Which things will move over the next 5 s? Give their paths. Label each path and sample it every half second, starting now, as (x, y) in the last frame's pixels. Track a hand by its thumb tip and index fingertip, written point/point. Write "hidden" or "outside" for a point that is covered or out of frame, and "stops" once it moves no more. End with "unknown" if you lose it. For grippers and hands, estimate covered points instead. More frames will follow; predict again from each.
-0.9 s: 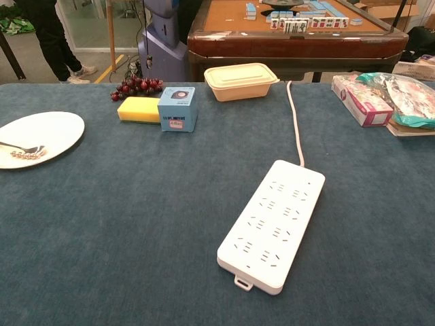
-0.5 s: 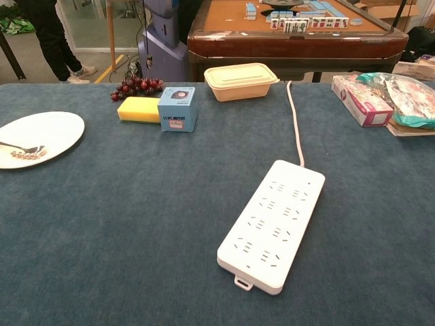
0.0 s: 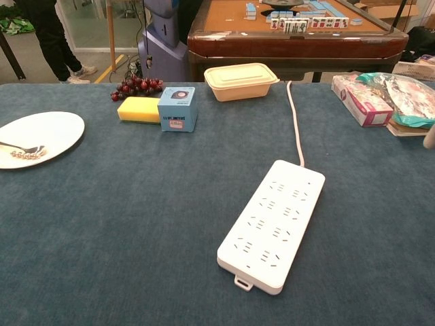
right robot hand: (434, 147)/(428, 145) (394, 145)/(364, 149) (352, 153)/(319, 159) (329, 164)/(301, 170) (324, 168)/(297, 175) (325, 171)/(298, 178) (324, 170)/(296, 177) (336, 151)/(305, 151) (358, 127)/(323, 119) outside outside

